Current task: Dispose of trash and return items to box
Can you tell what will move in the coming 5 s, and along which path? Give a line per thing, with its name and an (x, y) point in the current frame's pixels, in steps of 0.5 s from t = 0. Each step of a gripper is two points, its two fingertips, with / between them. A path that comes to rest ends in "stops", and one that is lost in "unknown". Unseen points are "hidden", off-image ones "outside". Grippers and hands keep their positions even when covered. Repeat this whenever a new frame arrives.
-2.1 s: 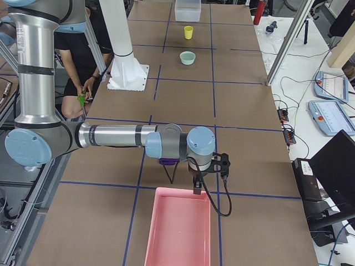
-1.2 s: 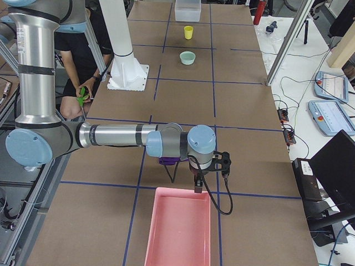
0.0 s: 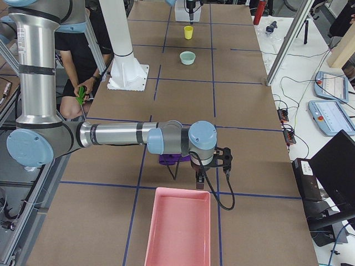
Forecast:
yellow cup: (189, 33) (189, 33) (189, 33) (191, 29) (193, 24) (196, 19) (201, 11) (206, 5) (207, 3) (207, 2) hidden
robot's left gripper: (190, 22)/(190, 26) (188, 27)/(188, 31) (187, 30)/(187, 33) (187, 32)/(187, 33) (189, 29)/(189, 30) (194, 19)/(194, 19) (202, 7)/(202, 7) (205, 3)/(205, 3) (206, 2)/(205, 2) outside outside
robot's right gripper: (201, 164)/(200, 184) (201, 164)/(200, 185) (201, 164)/(200, 184) (200, 163)/(200, 183) (202, 151)/(203, 170) (199, 143)/(201, 161) (189, 141)/(187, 158) (177, 136)/(172, 151) (170, 141)/(165, 154) (170, 145)/(166, 157) (168, 151)/(167, 153)

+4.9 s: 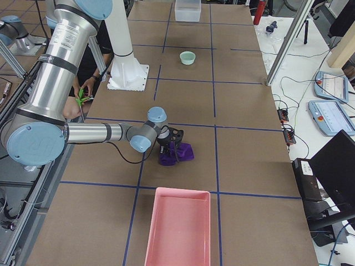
purple cloth: (176, 154) (179, 150) (182, 147) (187, 147) (195, 148) (199, 154) (197, 168) (195, 181) (191, 195) (186, 209) (180, 223)
robot's left gripper: outside outside outside outside (186, 8)/(186, 8) (187, 11)/(187, 11) (193, 5)/(190, 9) outside outside (203, 6)/(202, 10) (198, 21)/(199, 24)
robot's right gripper: (168, 150)/(167, 154) (168, 145)/(168, 146) (174, 137)/(174, 138) (192, 133)/(192, 134) (198, 136)/(198, 137) (199, 140)/(200, 141) (200, 144)/(200, 145) (200, 162)/(200, 163) (186, 203)/(187, 205) (181, 202)/(183, 216) (190, 166)/(189, 187)

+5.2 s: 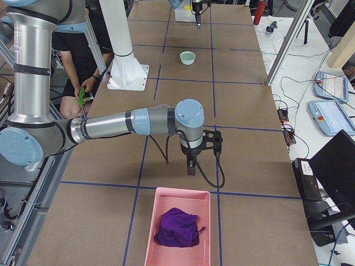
pale green bowl: (187, 58) (187, 58) (187, 58) (187, 58) (187, 58) (188, 57) (195, 46) (201, 35) (207, 22) (209, 11) hidden
robot's left gripper: (196, 27)/(197, 31) (191, 38)/(193, 41) (186, 48)/(188, 52) (184, 52)/(186, 56) (184, 55)/(185, 58) (185, 57)/(185, 57) (188, 49)/(188, 50) (198, 37)/(198, 37) (205, 23)/(205, 23) (207, 6)/(207, 6) outside
robot's right gripper: (193, 153)/(192, 172) (195, 141)/(195, 159) (198, 151)/(199, 168) (198, 158)/(200, 176) (198, 161)/(200, 179) stops

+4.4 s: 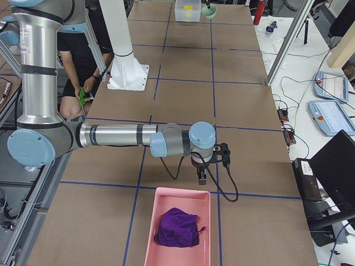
pale green bowl: (209, 11) hidden hidden (190, 7) stops
robot's left gripper: (207, 10)/(207, 10) outside outside outside outside outside outside outside outside outside outside

